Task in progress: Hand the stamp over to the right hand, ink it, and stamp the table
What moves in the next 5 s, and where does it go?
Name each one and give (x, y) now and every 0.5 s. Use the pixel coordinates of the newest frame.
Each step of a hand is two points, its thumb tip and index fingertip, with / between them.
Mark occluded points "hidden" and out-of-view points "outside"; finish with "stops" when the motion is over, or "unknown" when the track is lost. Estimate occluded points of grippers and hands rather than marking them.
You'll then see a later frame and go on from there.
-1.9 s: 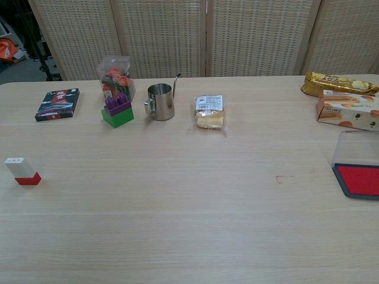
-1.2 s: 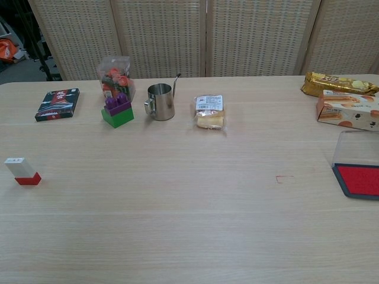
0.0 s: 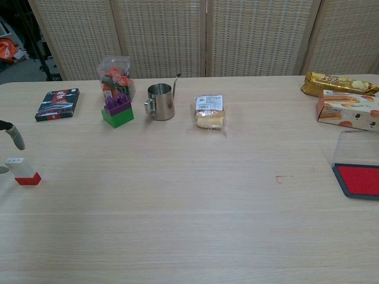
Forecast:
white stamp with red base: (23, 172) (24, 172) (28, 164) (94, 125) (174, 138) (204, 163) (209, 170) stops
left robot hand: (7, 170)/(23, 148) (18, 170)/(24, 162) (22, 164)/(25, 155) (88, 124)/(92, 115) (169, 136)/(173, 124) (201, 161)/(205, 150) (208, 170)/(212, 158) (207, 166)/(215, 147) (189, 130)/(210, 87) (40, 43)/(27, 0) outside

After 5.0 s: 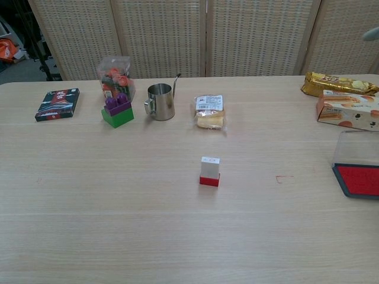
white stamp with red base: (210, 172) (210, 172) (210, 172) (210, 172) (210, 172) (210, 172) (210, 173) (215, 165) (250, 128) (333, 118) (371, 150)
right robot hand: (364, 37)/(361, 0) (288, 148)/(265, 116) (240, 167)/(232, 149) (226, 172)/(220, 156) (216, 173)/(211, 158) (210, 173)/(208, 160) (209, 172)/(207, 160) (214, 161)/(212, 150) (251, 122)/(247, 112) (330, 105)/(326, 95) outside

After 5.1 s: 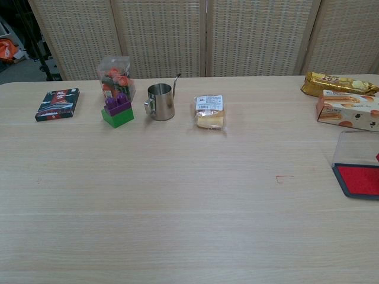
white stamp with red base: (378, 156) (377, 162) (365, 164) (365, 172) (364, 172) (358, 156) (304, 140) (277, 151) (278, 162) (280, 166) (282, 167)
right robot hand: outside outside (375, 159)/(371, 149) (373, 169)/(368, 159) (371, 170)/(366, 159) (367, 153)/(361, 143) (309, 135)/(304, 125) (281, 148)/(277, 137) (283, 163)/(280, 153) (285, 168)/(282, 158) (284, 169)/(282, 159)

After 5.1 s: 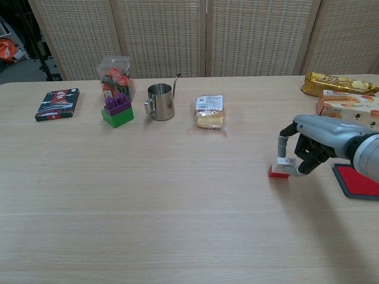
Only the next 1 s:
right robot hand: (284, 169)/(281, 159) (284, 169)/(279, 156) (284, 163)/(278, 148)

